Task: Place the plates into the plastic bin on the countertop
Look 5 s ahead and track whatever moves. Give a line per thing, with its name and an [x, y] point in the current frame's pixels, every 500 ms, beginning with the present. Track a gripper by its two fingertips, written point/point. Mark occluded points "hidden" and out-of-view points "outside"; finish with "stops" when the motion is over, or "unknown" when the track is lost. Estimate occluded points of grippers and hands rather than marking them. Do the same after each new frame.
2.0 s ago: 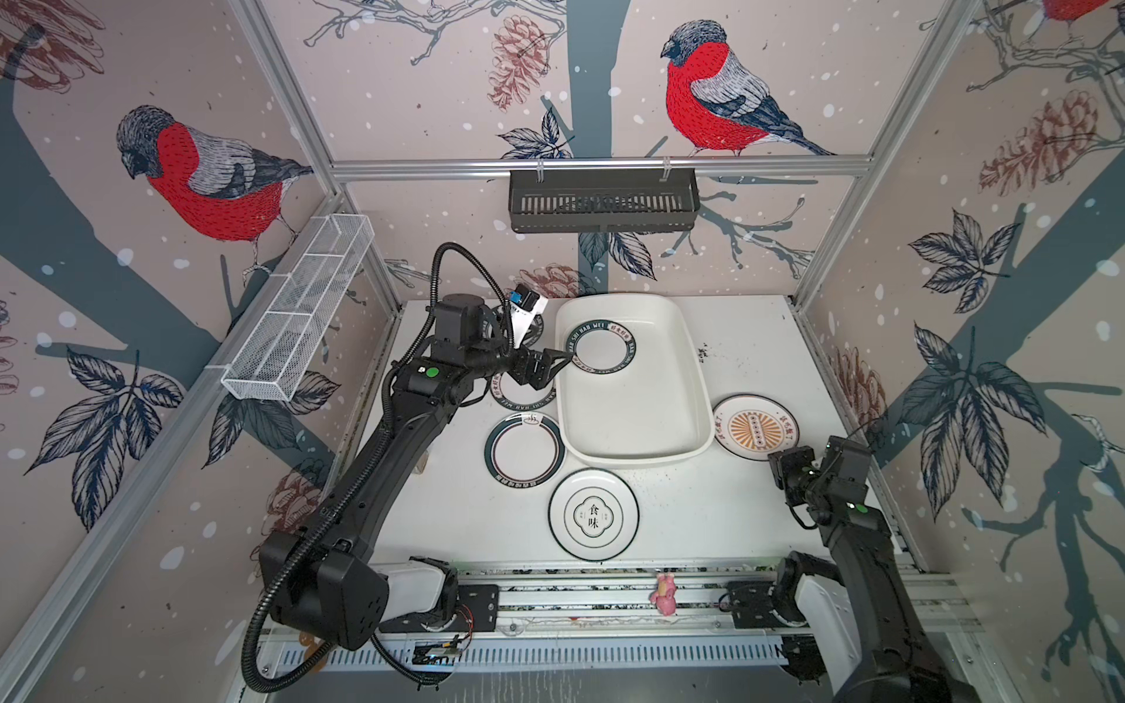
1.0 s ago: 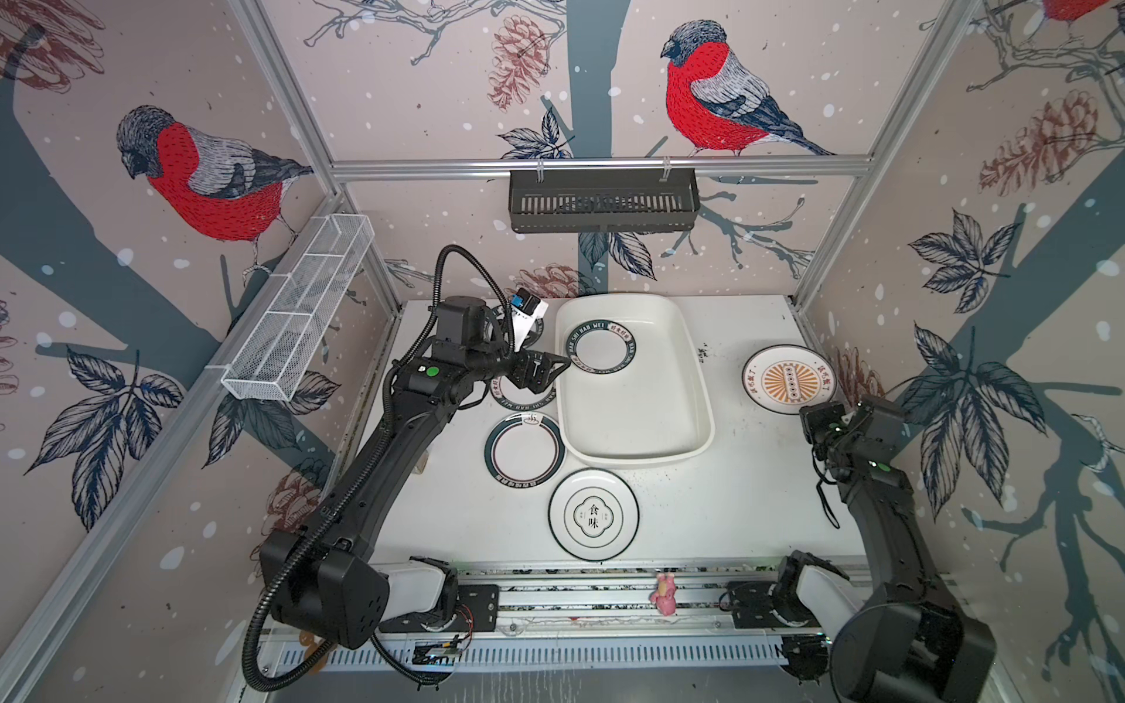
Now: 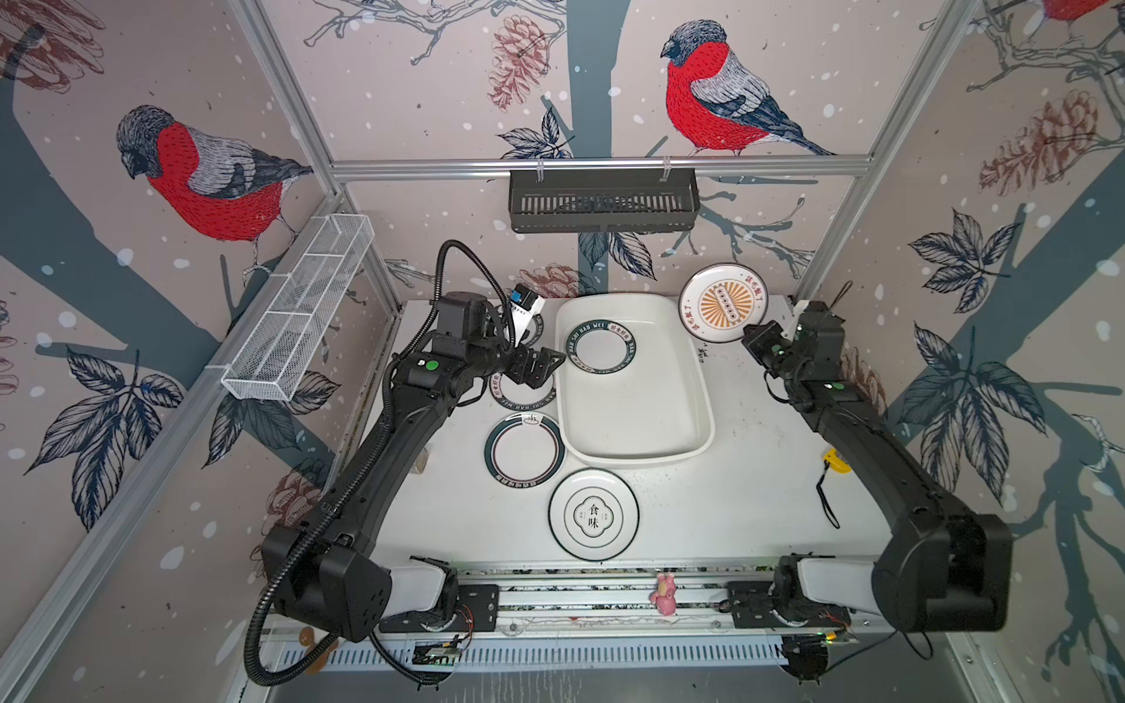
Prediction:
white plate with orange sunburst: [724, 302] [650, 304] [621, 318] [611, 323] [605, 329] [603, 335] [604, 338] stops
robot's right gripper: [746, 327]/[747, 328] [678, 320]/[679, 321] [646, 331]/[648, 332] [637, 335]/[638, 336] [632, 338]/[633, 339] [629, 343]/[630, 344] [629, 346]/[630, 347] stops

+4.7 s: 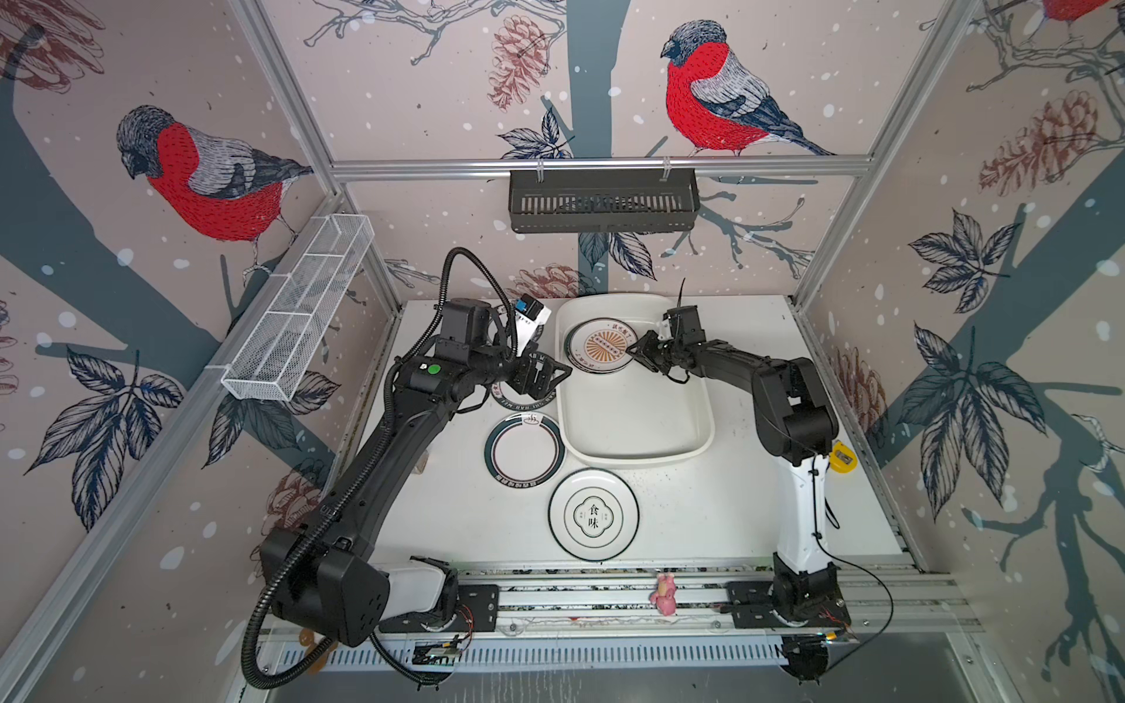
robot's right gripper: [626, 349]/[633, 355] [629, 346]/[637, 353] [630, 341]/[638, 347] [665, 352]/[674, 355] [671, 424]/[682, 425] [654, 464]/[667, 464] [650, 493]/[663, 494] [651, 510]/[665, 511] [647, 522]/[660, 523] stops

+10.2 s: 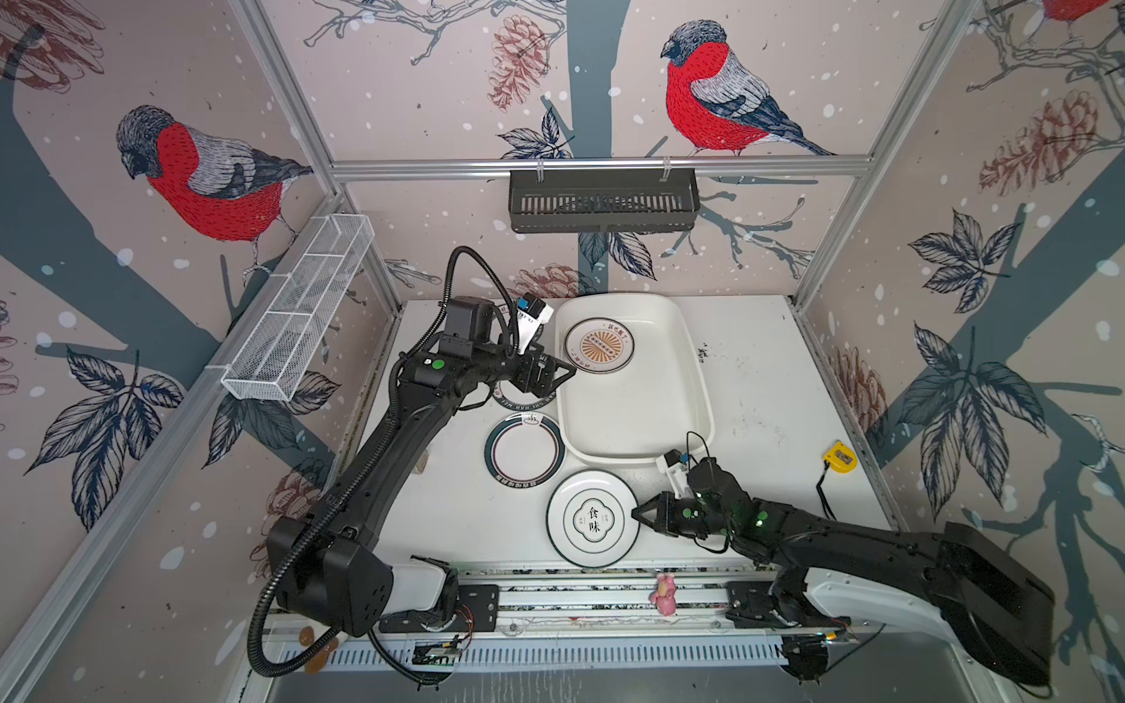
white plate with black characters: [592, 518] [582, 520] [573, 478] [582, 419] [603, 389] [615, 394] [612, 402] [606, 406] stops
robot's left gripper: [544, 349]/[574, 370] [540, 341]/[572, 364] [510, 323]/[546, 344] [505, 325]/[541, 344] [507, 327]/[543, 346] [508, 328]/[543, 347] [508, 329]/[543, 348] [509, 329]/[543, 348] [511, 329]/[545, 348] [511, 328]/[545, 348] [502, 337]/[539, 351]
robot's right gripper: [633, 513]/[634, 514] [621, 510]/[623, 510] [605, 484]/[606, 484] [625, 392]/[626, 392] [637, 382]/[639, 382] [647, 386]/[648, 387] [643, 394]/[644, 395] [638, 398]/[639, 398] [639, 404]/[642, 404] [641, 411]/[646, 411] [641, 399]/[651, 400]

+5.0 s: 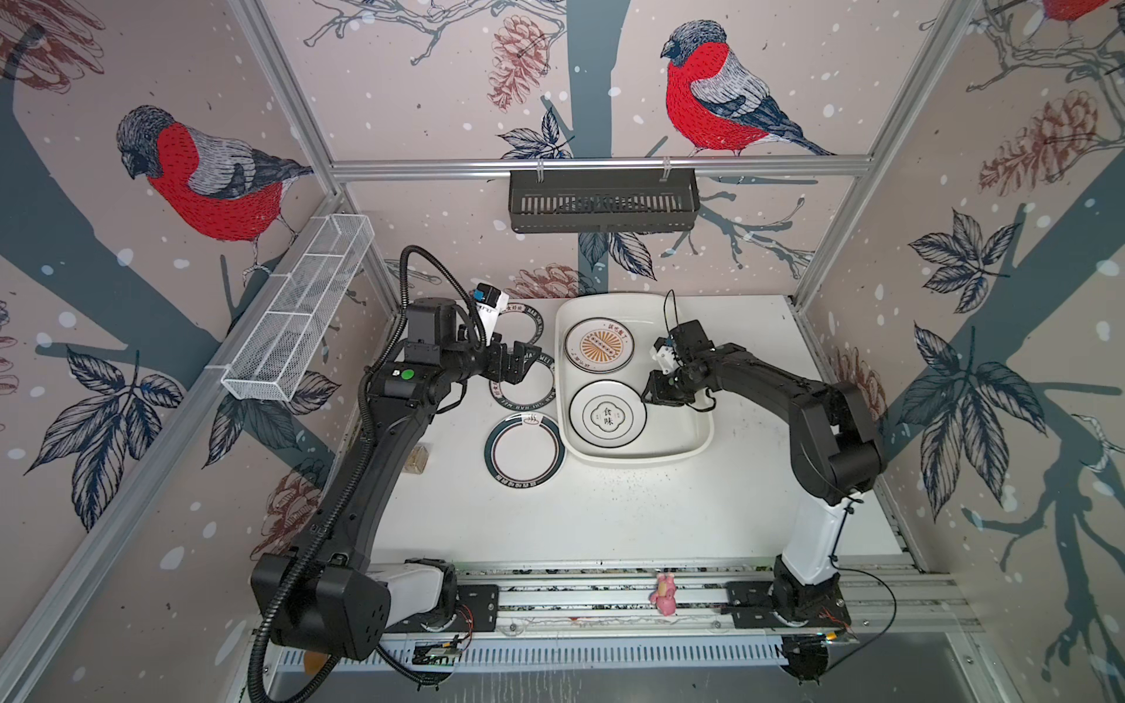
robot's left gripper: [502, 337]/[539, 351] [483, 377]/[522, 378] [477, 420]/[511, 411] [476, 439]/[505, 427] [484, 446]/[506, 435] [489, 448]/[505, 440] [491, 449]/[502, 443] [490, 452]/[498, 446] [492, 453]/[498, 450] [495, 451]/[496, 450] [484, 441]/[486, 440]
robot's right gripper: [641, 399]/[651, 400] [651, 368]/[663, 370] [661, 359]/[674, 361] [669, 366]/[682, 368] [679, 370]/[692, 372] stops

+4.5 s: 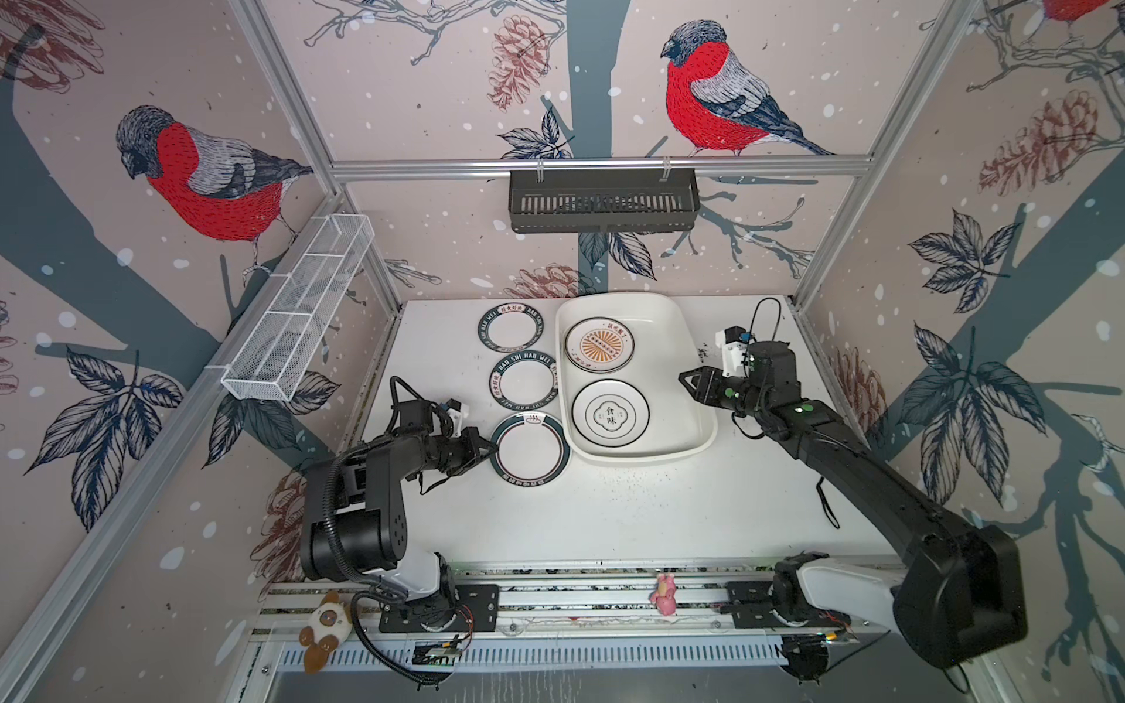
white plate with dark green rim: [529, 450] [518, 435] [507, 419] [502, 399] [505, 374] [523, 356] [552, 354] [572, 354] [576, 356] stops
robot's left gripper: [495, 451]/[496, 450] [484, 441]/[486, 440] [473, 422]/[475, 422] [467, 397]/[469, 396] [464, 362]/[465, 362] [490, 346]/[491, 346] [523, 344]/[524, 343] [534, 344]/[535, 344] [539, 346]/[541, 346] stops
robot's right gripper: [681, 376]/[692, 379] [680, 376]/[691, 379] [677, 373]/[688, 376] [674, 372]/[685, 375] [672, 369]/[683, 372] [641, 368]/[653, 368] [628, 374]/[640, 371] [618, 382]/[632, 378] [613, 375]/[625, 371] stops

